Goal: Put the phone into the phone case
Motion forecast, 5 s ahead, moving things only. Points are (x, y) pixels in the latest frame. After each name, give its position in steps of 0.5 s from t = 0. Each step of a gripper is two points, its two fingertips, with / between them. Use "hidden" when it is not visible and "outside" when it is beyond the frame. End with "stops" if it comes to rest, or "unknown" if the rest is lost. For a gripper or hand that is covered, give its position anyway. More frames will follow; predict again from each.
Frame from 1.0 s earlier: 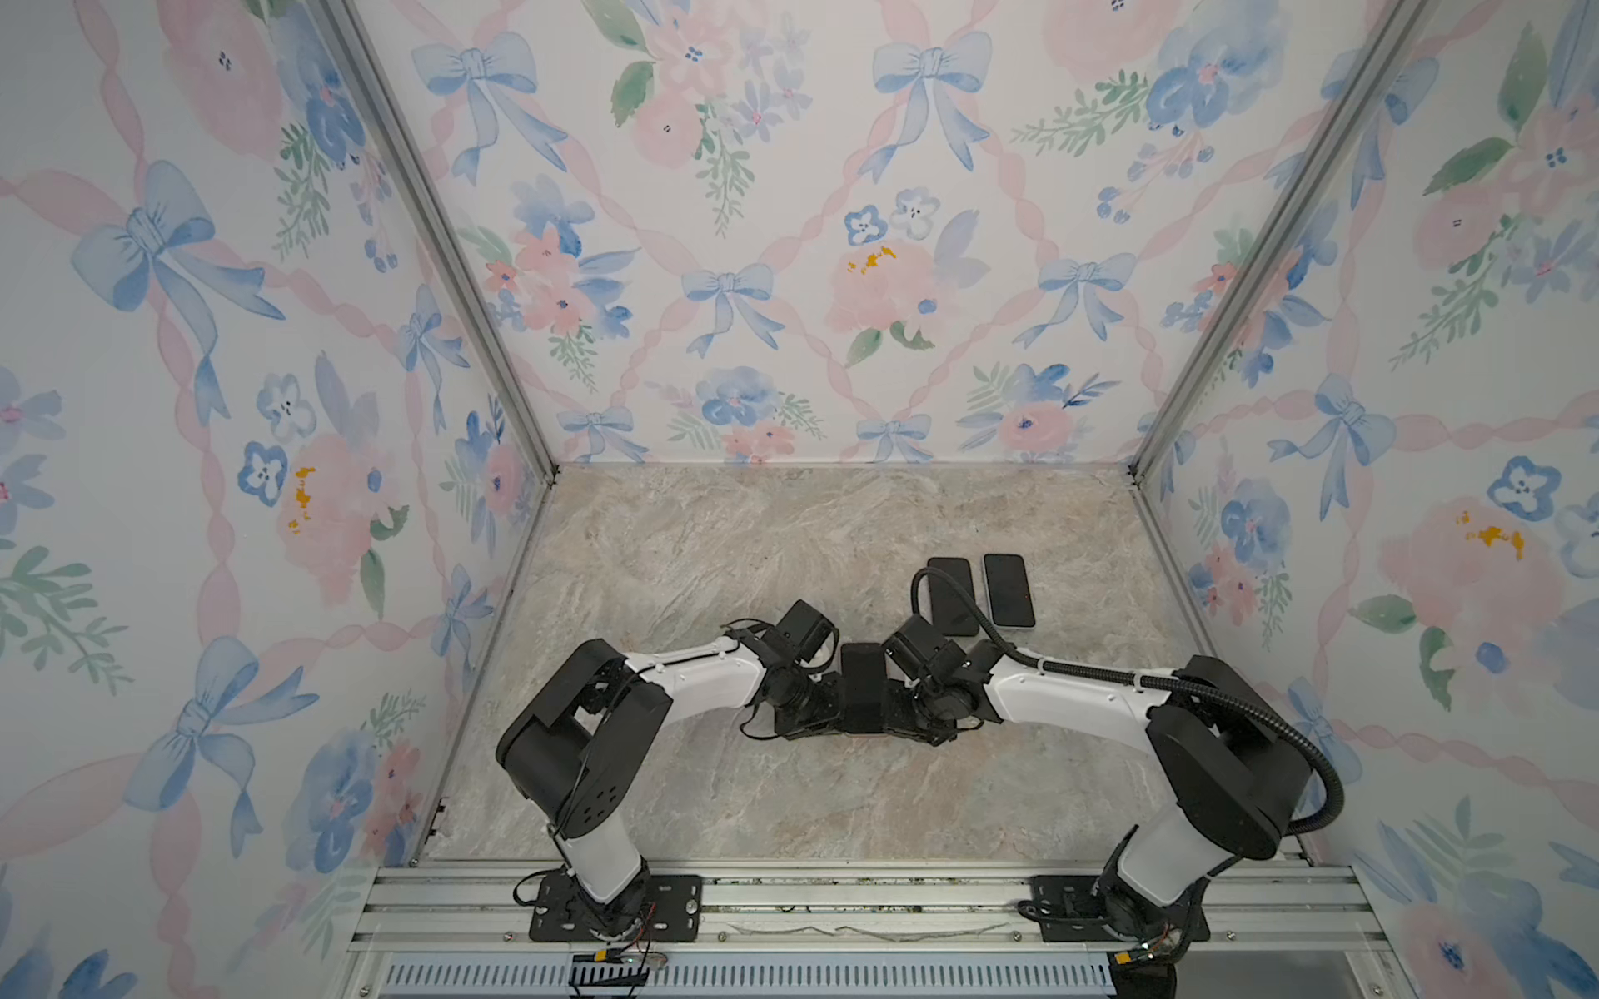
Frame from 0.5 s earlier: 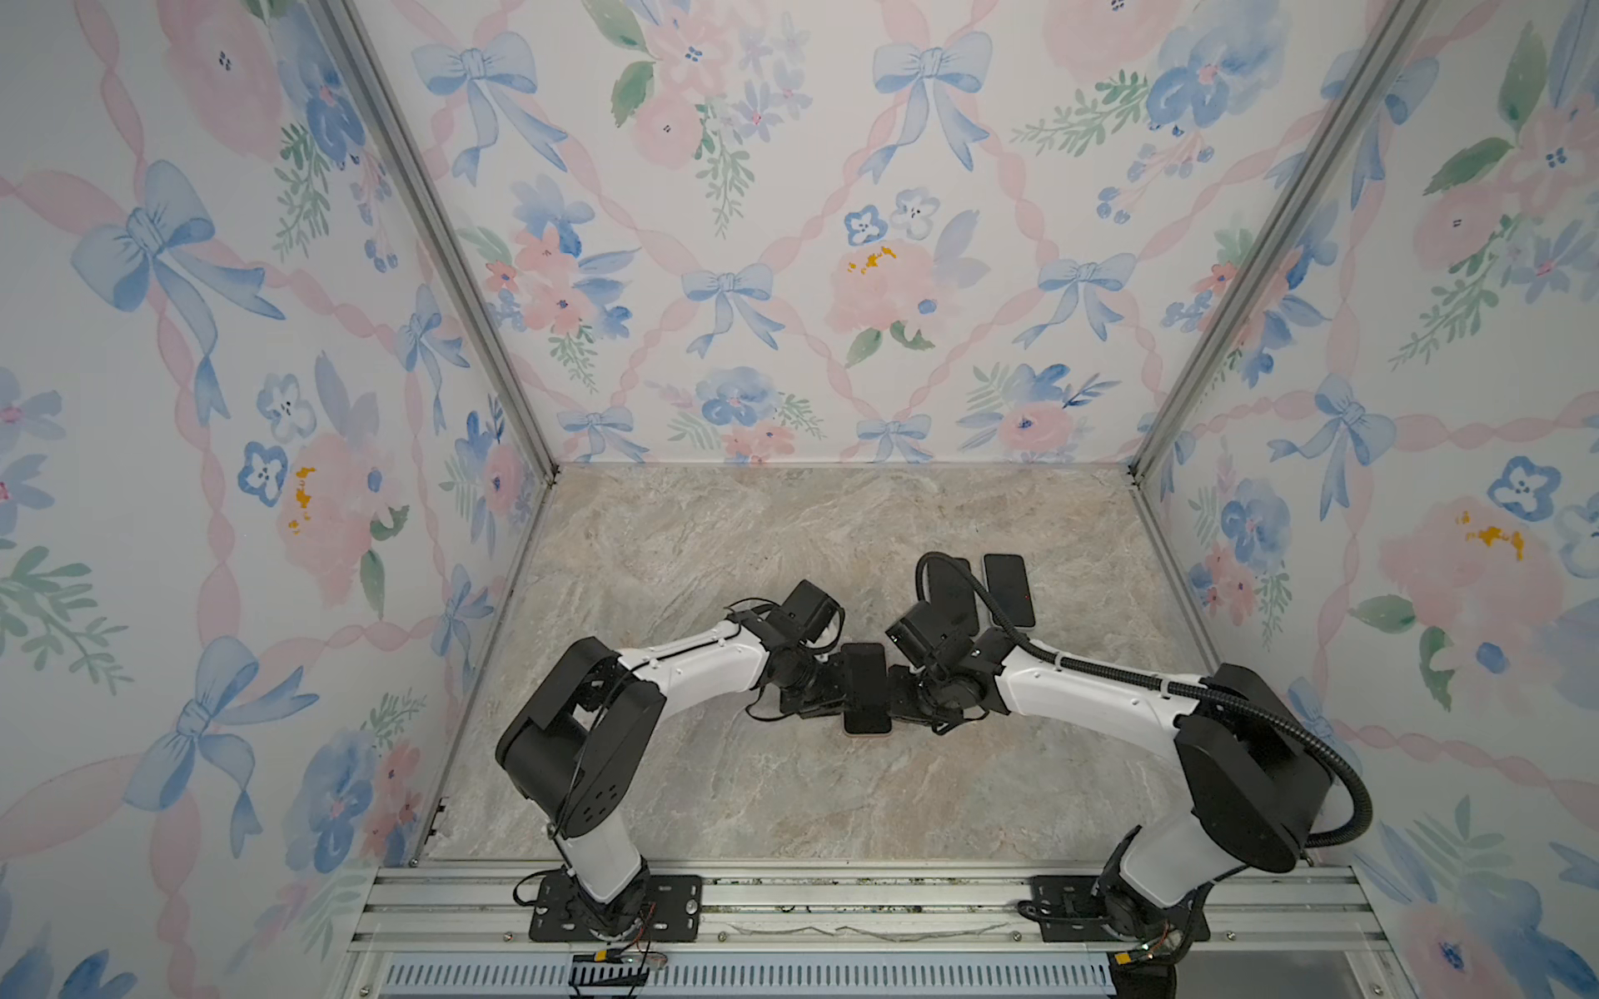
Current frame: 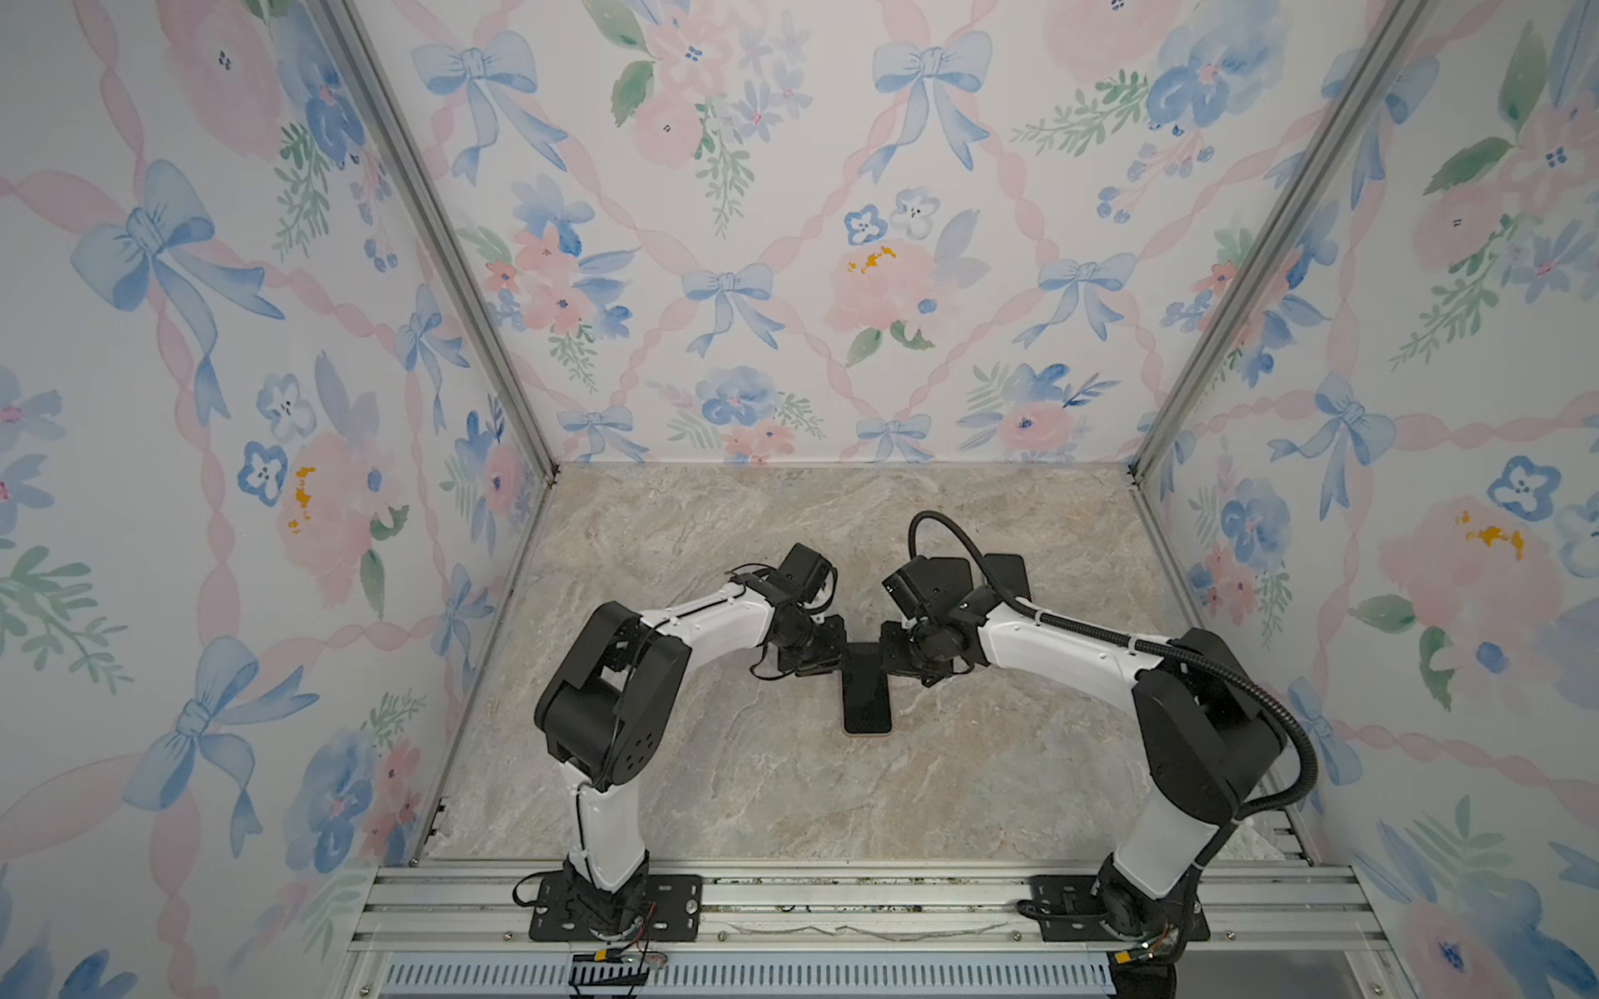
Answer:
black phone in case: (864, 687) (865, 687) (867, 687) (867, 687) (868, 688) (869, 689) (869, 689) (869, 689) (872, 689) (879, 662) (890, 622)
robot's left gripper: (834, 669)/(853, 665) (841, 663)/(855, 660) (844, 661)/(850, 660) (845, 660)/(847, 660) (847, 662)/(857, 661) (847, 660)/(875, 661) (861, 668)/(902, 675) (847, 694)/(902, 707) (847, 702)/(893, 713) (858, 673)/(901, 682) (866, 632)/(906, 636)
robot's right gripper: (884, 661)/(898, 663) (880, 661)/(893, 664) (880, 658)/(888, 659) (882, 657)/(888, 658) (880, 655)/(895, 657) (900, 630)/(935, 632) (937, 647)/(985, 650) (960, 655)/(1015, 662) (956, 654)/(1012, 662) (959, 657)/(1016, 664) (968, 660)/(1026, 668)

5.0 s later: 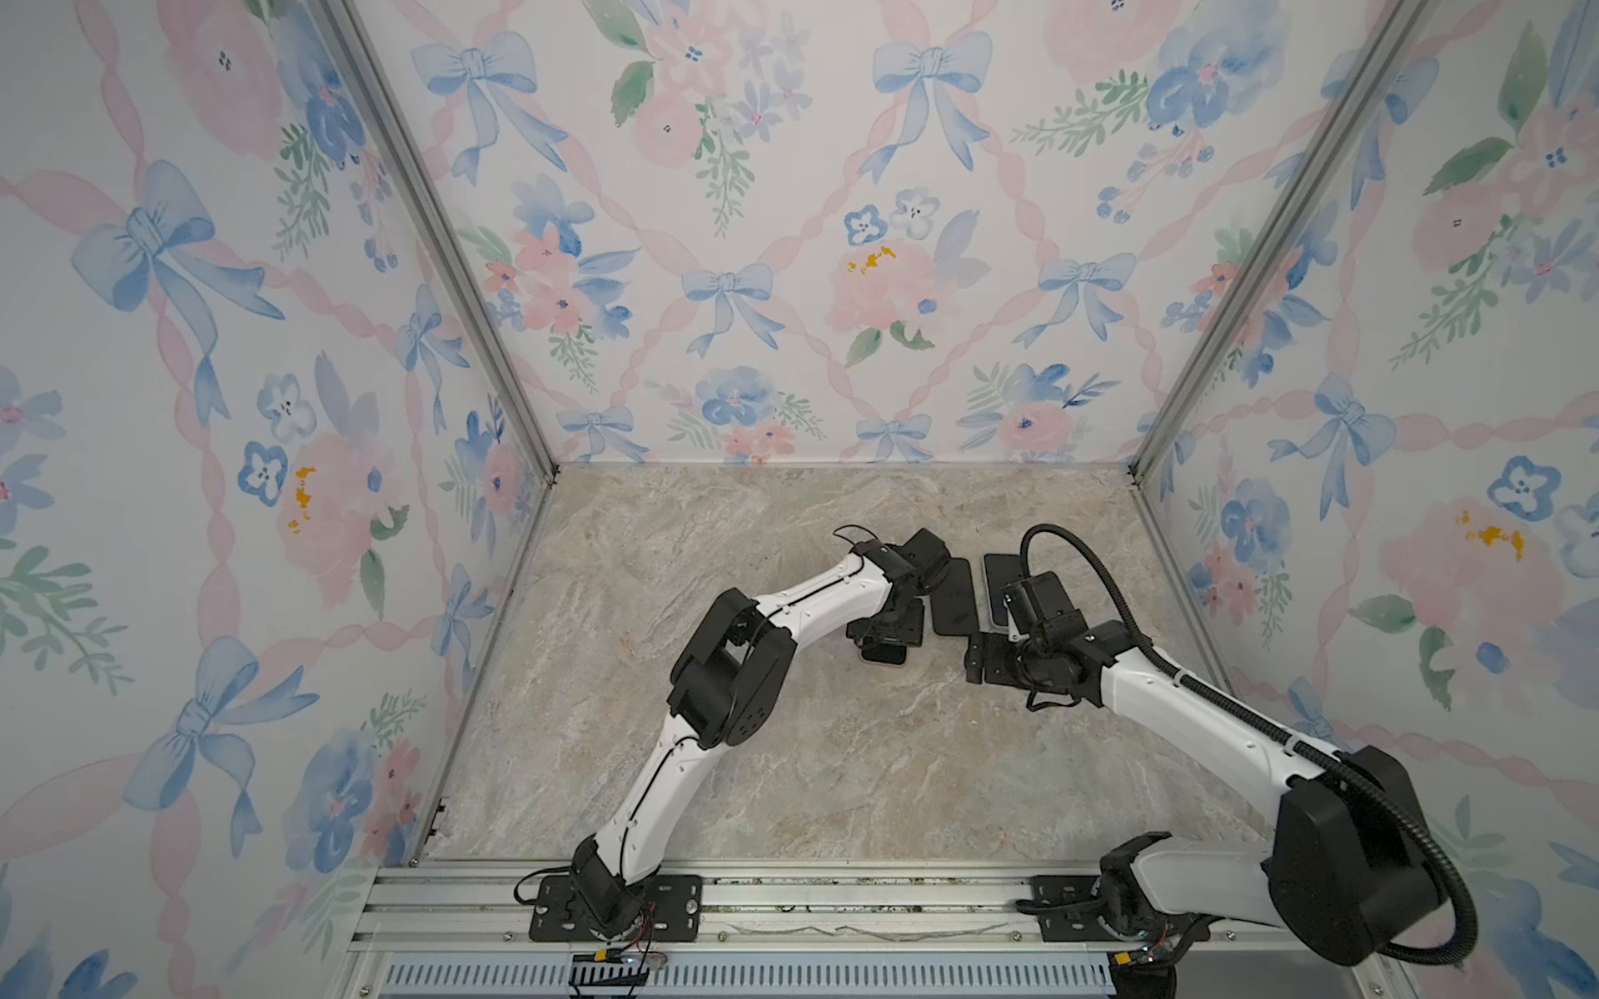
robot's left gripper: (866, 632)/(906, 636) (876, 616)/(916, 617) (879, 606)/(917, 606) (881, 604)/(919, 604) (879, 605)/(923, 604) (878, 614)/(924, 613) (884, 620)/(930, 619) (868, 627)/(915, 629) (807, 604)/(869, 615) (695, 622)/(754, 634) (626, 611)/(684, 614)
robot's right gripper: (968, 660)/(1026, 668) (972, 658)/(1031, 667) (973, 658)/(1031, 666) (973, 659)/(1031, 667) (972, 659)/(1031, 667) (972, 659)/(1031, 668) (972, 659)/(1031, 668) (980, 652)/(1040, 658) (1031, 643)/(1099, 644) (1040, 622)/(1108, 624) (1028, 615)/(1092, 615)

